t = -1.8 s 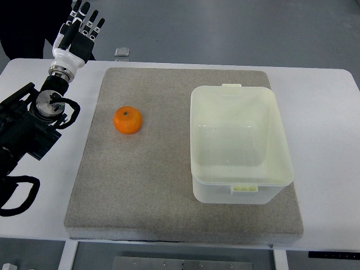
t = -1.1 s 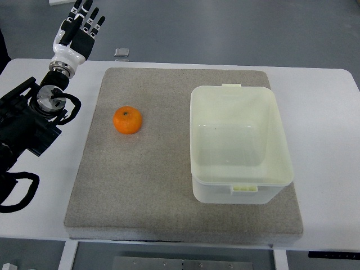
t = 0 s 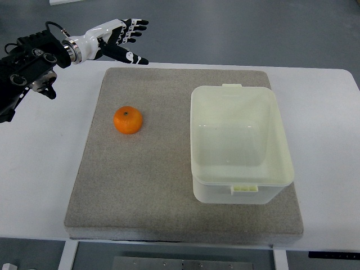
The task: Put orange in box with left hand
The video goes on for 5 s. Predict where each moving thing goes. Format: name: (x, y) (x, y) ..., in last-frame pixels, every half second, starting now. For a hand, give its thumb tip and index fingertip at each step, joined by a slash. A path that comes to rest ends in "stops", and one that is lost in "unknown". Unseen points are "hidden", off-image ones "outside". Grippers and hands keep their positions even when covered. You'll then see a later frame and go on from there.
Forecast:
orange: (128, 120) (128, 120) (128, 120) (128, 120) (128, 120) (128, 120) (126, 122) (124, 118) (120, 105) (123, 90) (148, 71)
black and white robot hand: (147, 62)/(147, 22) (116, 93)/(145, 56) (97, 115)/(139, 87) (102, 126)/(143, 103) (111, 130)/(152, 108) (109, 135)/(147, 114) (112, 139)/(148, 120) (114, 136)/(147, 121) (114, 123)/(140, 110) (120, 108)/(140, 97) (145, 92)/(168, 79)

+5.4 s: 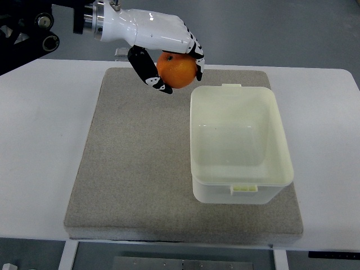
orange: (177, 69) (220, 96) (222, 103) (223, 111) (216, 117) (208, 127) stops
translucent white plastic box: (240, 145) (240, 145) (240, 145) (240, 145) (238, 145) (233, 144) stops
black and white robot hand: (171, 92)/(199, 79) (210, 119)/(241, 110) (213, 126)/(242, 117) (216, 132)/(248, 123) (206, 112)/(244, 95) (180, 63)/(218, 27) (156, 41)/(143, 2) (156, 36)/(138, 0) (147, 30)/(129, 1) (122, 21)/(102, 3) (90, 11)/(78, 0)

